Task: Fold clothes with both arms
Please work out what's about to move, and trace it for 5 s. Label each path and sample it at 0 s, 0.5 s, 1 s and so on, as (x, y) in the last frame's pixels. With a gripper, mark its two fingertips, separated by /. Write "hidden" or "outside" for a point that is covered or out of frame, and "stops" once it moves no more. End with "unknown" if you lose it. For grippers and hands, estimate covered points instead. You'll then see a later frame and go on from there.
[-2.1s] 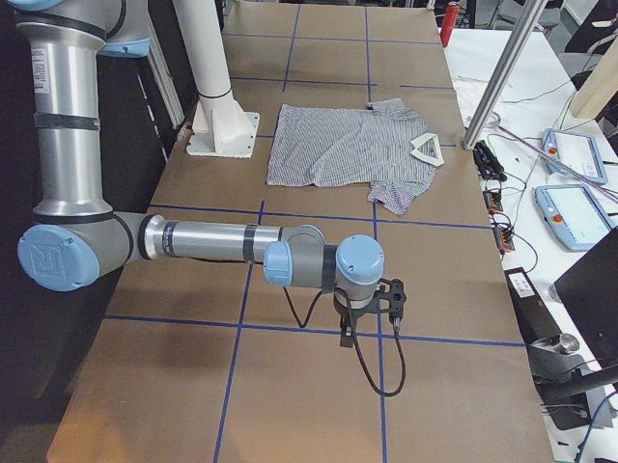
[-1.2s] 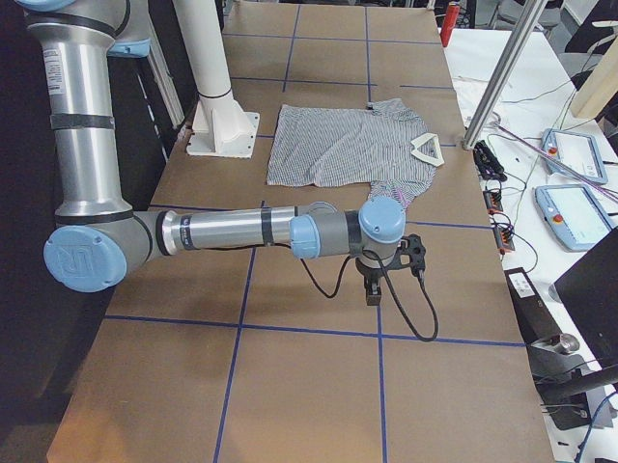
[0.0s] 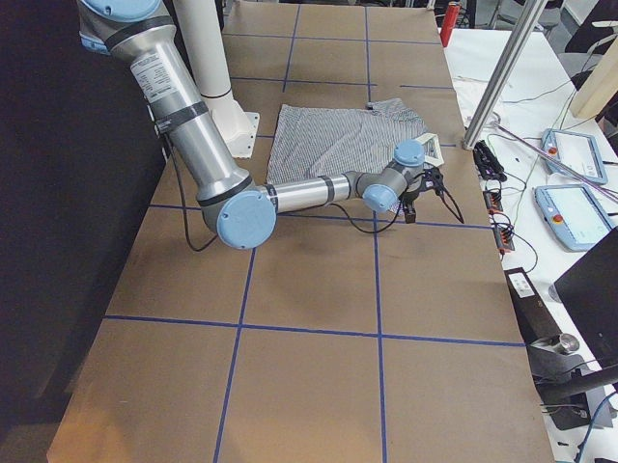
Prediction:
robot's right gripper: (403, 199)/(408, 222) (400, 196)/(405, 215) (398, 200)/(402, 218) (397, 203)/(401, 218) (400, 210)/(400, 210) (399, 195)/(399, 195) (383, 169)/(383, 169) (401, 148)/(401, 148) (403, 143)/(404, 146) (403, 143)/(410, 157) (410, 157)/(417, 173)

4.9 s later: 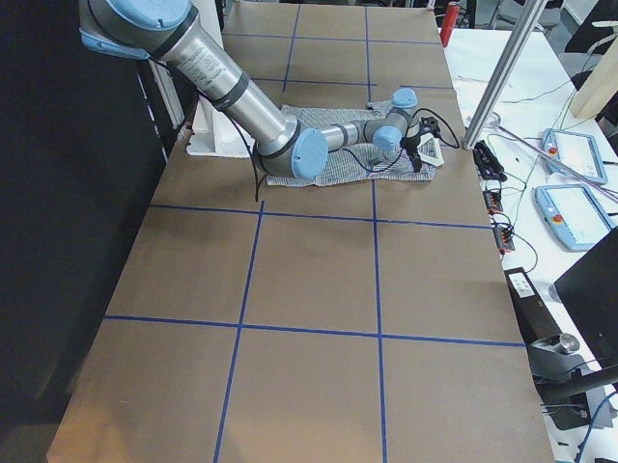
robot's left gripper: outside outside outside outside outside outside/(381, 7) (383, 34)/(385, 43) (387, 68)/(393, 77) (398, 87)/(402, 97) (399, 92)/(403, 102) (399, 93)/(402, 104)
robot's right gripper: (410, 156)/(417, 172) (416, 163)/(423, 178) (419, 169)/(422, 177) (423, 179)/(423, 179) (426, 185)/(426, 185) (422, 168)/(429, 181) (402, 158)/(409, 175) (389, 167)/(396, 185) stops

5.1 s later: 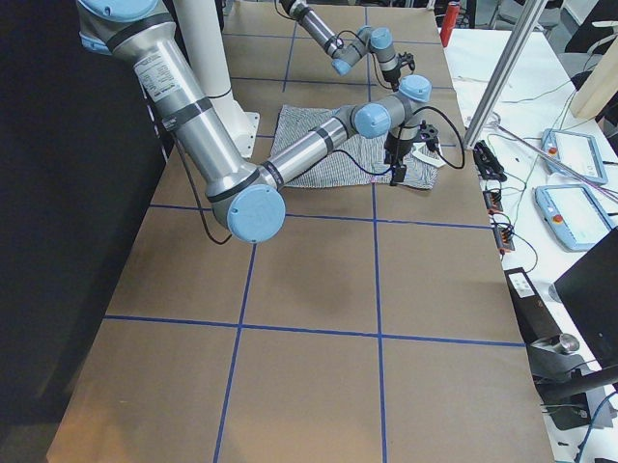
robot's left gripper: (399, 94)/(402, 104) (398, 95)/(401, 105) (399, 97)/(401, 105) (400, 102)/(401, 103) (402, 100)/(402, 100) (395, 99)/(395, 100) (400, 118)/(400, 118) (404, 119)/(407, 123) (401, 114)/(408, 123) (380, 98)/(385, 107) (362, 74)/(364, 83)
robot's right gripper: (387, 165)/(392, 185) (387, 165)/(392, 185) (387, 165)/(392, 185) (387, 165)/(392, 186) (386, 167)/(392, 187) (386, 169)/(392, 189) (386, 169)/(391, 190) (385, 170)/(391, 191) (385, 176)/(391, 196) (368, 177)/(369, 198) (325, 167)/(321, 188)

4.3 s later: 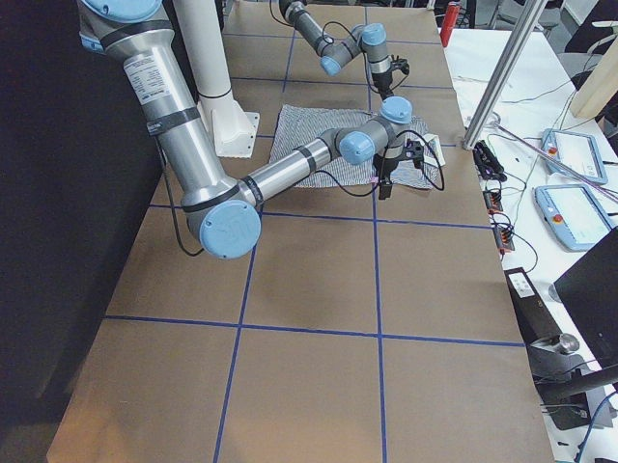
robot's left gripper: (387, 105)/(393, 115) (365, 79)/(368, 88) (359, 71)/(362, 80) (358, 70)/(360, 78) (357, 69)/(359, 77) (357, 68)/(359, 76) (352, 70)/(354, 77) (311, 80)/(316, 88) (278, 93)/(285, 104) (279, 99)/(286, 110) (282, 100)/(289, 111)
robot's right gripper: (377, 177)/(381, 199) (339, 171)/(336, 193) (301, 164)/(295, 183) (283, 169)/(276, 187) (278, 172)/(272, 188) (275, 180)/(274, 182) (274, 176)/(274, 177) (274, 170)/(274, 171) stops

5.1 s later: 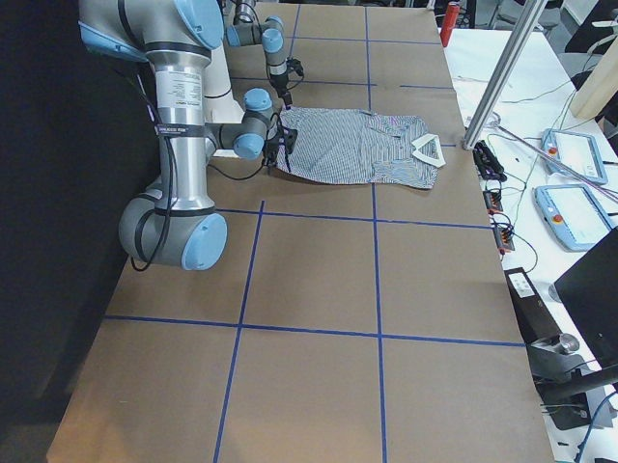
striped polo shirt: (353, 148) (353, 148) (353, 148) (353, 148) (350, 146) (340, 144) (330, 141) (334, 141) (343, 142) (351, 144) (357, 144)
robot's left gripper: (283, 99)/(290, 110) (284, 100)/(291, 111) (285, 102)/(291, 112) (287, 107)/(289, 111) (287, 108)/(288, 108) (283, 98)/(283, 99) (265, 80)/(265, 80) (268, 78)/(269, 79) (306, 77)/(306, 78) (337, 87)/(337, 87) (371, 90)/(371, 90)
robot's right gripper: (275, 165)/(275, 166) (276, 165)/(276, 165) (276, 165)/(276, 165) (276, 165)/(276, 166) (276, 164)/(276, 165) (267, 157)/(267, 157) (254, 152)/(254, 152) (268, 147)/(268, 147) (309, 155)/(309, 156) (342, 159)/(342, 159) (367, 163)/(367, 163)

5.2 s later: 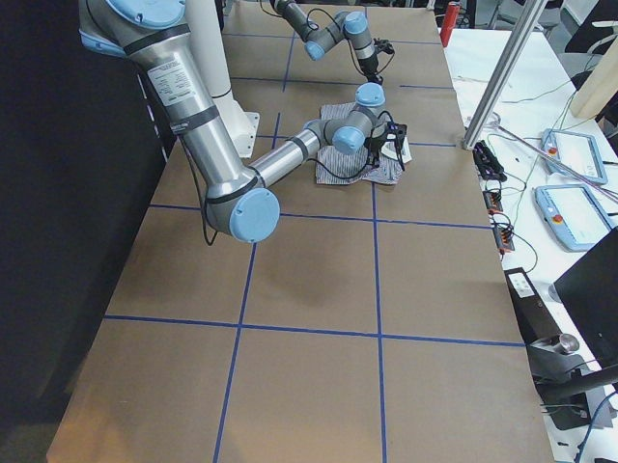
robot's right gripper: (376, 165)/(375, 165) (389, 165)/(388, 165) (397, 170)/(397, 170) (397, 169)/(397, 169) (395, 166)/(394, 169) (391, 159)/(387, 176) (379, 157)/(375, 178) (359, 152)/(352, 172) (334, 162)/(327, 181) (329, 169)/(324, 181) (327, 175)/(327, 175)

